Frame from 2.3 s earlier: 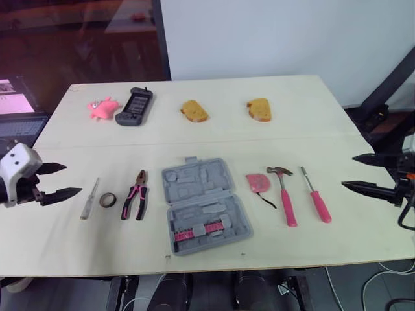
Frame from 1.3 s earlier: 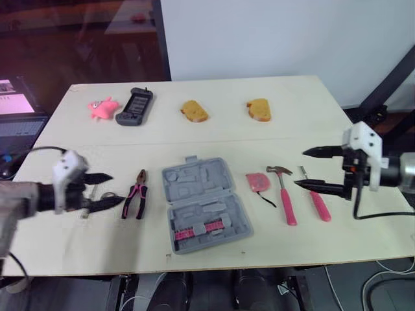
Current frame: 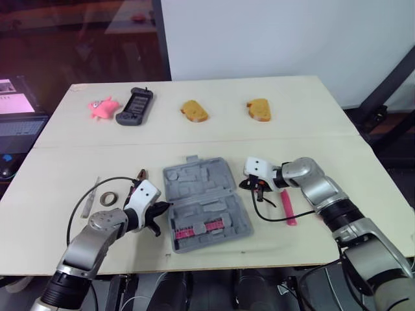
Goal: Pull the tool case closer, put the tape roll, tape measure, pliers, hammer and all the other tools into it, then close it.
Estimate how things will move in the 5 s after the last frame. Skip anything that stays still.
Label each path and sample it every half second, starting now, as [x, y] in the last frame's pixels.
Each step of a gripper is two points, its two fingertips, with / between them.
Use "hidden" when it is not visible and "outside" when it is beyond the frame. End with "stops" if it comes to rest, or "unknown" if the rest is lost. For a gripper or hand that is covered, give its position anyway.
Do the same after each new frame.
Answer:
grey tool case: [205, 205] [206, 203] [207, 207] [209, 215] [208, 225] [207, 232] [207, 236] stops
left gripper: [170, 203]/[173, 204] [171, 201]/[174, 201] [173, 202]/[176, 203] [174, 208]/[177, 209] [173, 217]/[175, 218] [172, 224]/[174, 225] [171, 228]/[173, 229] [151, 224]/[157, 230] [131, 219]/[140, 231] [40, 212]/[62, 227] [31, 222]/[58, 232]
right gripper: [241, 184]/[239, 186] [234, 189]/[231, 190] [236, 197]/[233, 199] [238, 206]/[236, 207] [239, 214]/[236, 215] [239, 220]/[237, 222] [239, 225]/[237, 227] [264, 219]/[263, 225] [290, 213]/[290, 224] [338, 194]/[330, 214] [285, 165]/[284, 194]

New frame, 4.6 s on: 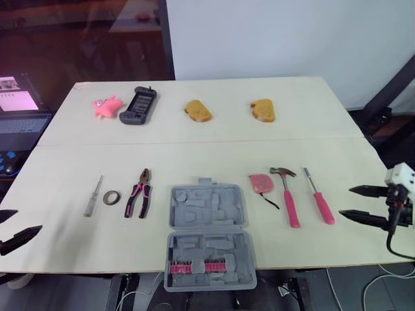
black tape roll: [109, 199] [109, 199] [109, 199] [109, 199] [109, 199] [109, 198] [118, 177] [151, 175] [171, 185] [174, 190] [177, 194]
left gripper: [18, 211]/[43, 226] [34, 225]/[62, 234] [62, 203]/[88, 215] [80, 201]/[97, 214] [98, 199]/[106, 212] [111, 198]/[112, 208] [120, 179]/[122, 183] [152, 177]/[154, 182] [170, 187]/[172, 193] [173, 191]/[176, 201] [176, 195]/[179, 208]
right gripper: [348, 189]/[338, 212] [269, 159]/[270, 190] [234, 143]/[241, 177] [234, 147]/[238, 180] [235, 150]/[235, 184] [235, 153]/[233, 188] [239, 167]/[237, 203] [241, 175]/[237, 211] [241, 174]/[236, 210] [242, 174]/[235, 208] [242, 173]/[234, 206]

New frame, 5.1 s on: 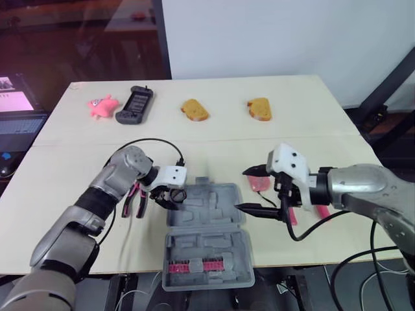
left gripper: [176, 196]/[180, 209] [180, 193]/[181, 206] [183, 190]/[183, 203] [184, 183]/[183, 196] [179, 171]/[182, 182] [123, 171]/[134, 188] [52, 194]/[72, 208] [89, 183]/[104, 204] [149, 181]/[155, 211] [158, 192]/[163, 223] [157, 192]/[162, 222]
right gripper: [242, 173]/[234, 206] [240, 171]/[232, 204] [238, 169]/[231, 203] [241, 167]/[233, 200] [250, 168]/[240, 197] [298, 183]/[285, 206] [351, 199]/[335, 218] [319, 188]/[304, 210] [280, 187]/[264, 205] [269, 192]/[258, 200] [261, 199]/[255, 205]

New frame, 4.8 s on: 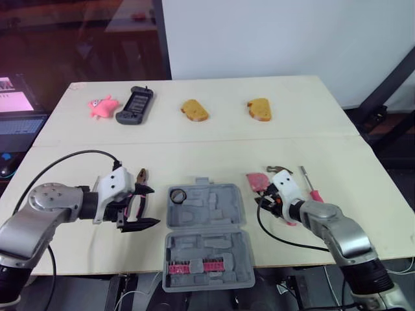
pink tape measure: [258, 183] [259, 196] [260, 210] [261, 222] [261, 226] [261, 229] [261, 227] [261, 225] [257, 220] [240, 203] [230, 194]
left gripper: [155, 191]/[161, 221] [159, 193]/[165, 223] [163, 194]/[168, 224] [167, 195]/[171, 225] [168, 190]/[173, 220] [168, 187]/[173, 219] [163, 195]/[168, 228] [158, 203]/[163, 237] [153, 209]/[158, 243] [147, 208]/[156, 241] [144, 208]/[156, 240]
right gripper: [261, 192]/[254, 199] [262, 209]/[256, 214] [262, 225]/[258, 229] [264, 236]/[261, 241] [273, 226]/[267, 245] [278, 218]/[271, 247] [270, 216]/[266, 243] [262, 213]/[261, 239] [252, 208]/[254, 233] [237, 193]/[235, 215] [229, 185]/[225, 205]

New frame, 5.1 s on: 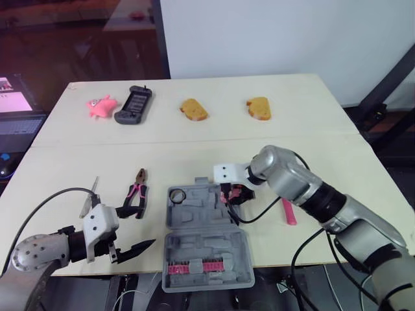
pink tape measure: [231, 194] [226, 197] [225, 193] [223, 192] [222, 191] [222, 191] [223, 193] stops
left gripper: [145, 209]/[156, 240] [145, 208]/[156, 238] [147, 204]/[159, 235] [150, 198]/[161, 229] [152, 196]/[163, 227] [152, 196]/[163, 227] [152, 196]/[162, 227] [149, 193]/[160, 222] [83, 189]/[104, 207] [84, 186]/[105, 204] [106, 182]/[123, 204]
right gripper: [230, 185]/[226, 205] [225, 188]/[221, 207] [224, 185]/[221, 203] [220, 179]/[218, 194] [223, 174]/[222, 188] [224, 182]/[223, 191] [223, 187]/[223, 194] [226, 184]/[224, 192] [293, 180]/[279, 196] [295, 173]/[282, 196] [275, 165]/[270, 195]

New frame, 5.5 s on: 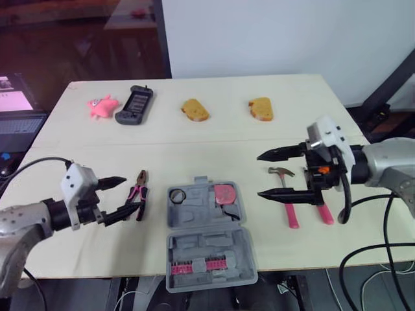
pink and black pliers: [136, 195] [136, 195] [136, 195] [139, 195] [140, 192] [150, 185] [172, 178] [189, 179] [203, 179] stops
left gripper: [127, 179]/[142, 204] [127, 187]/[143, 198] [127, 196]/[145, 192] [133, 191]/[154, 190] [135, 188]/[152, 188] [150, 179]/[161, 186] [179, 168]/[183, 183] [195, 170]/[198, 187] [205, 170]/[208, 190] [194, 165]/[198, 188] [184, 160]/[189, 187]
right gripper: [256, 158]/[257, 194] [246, 157]/[248, 192] [235, 155]/[240, 191] [234, 152]/[237, 186] [235, 149]/[236, 182] [237, 151]/[237, 185] [233, 158]/[237, 191] [223, 163]/[225, 192] [215, 167]/[216, 192] [218, 168]/[218, 188] [221, 169]/[219, 184]

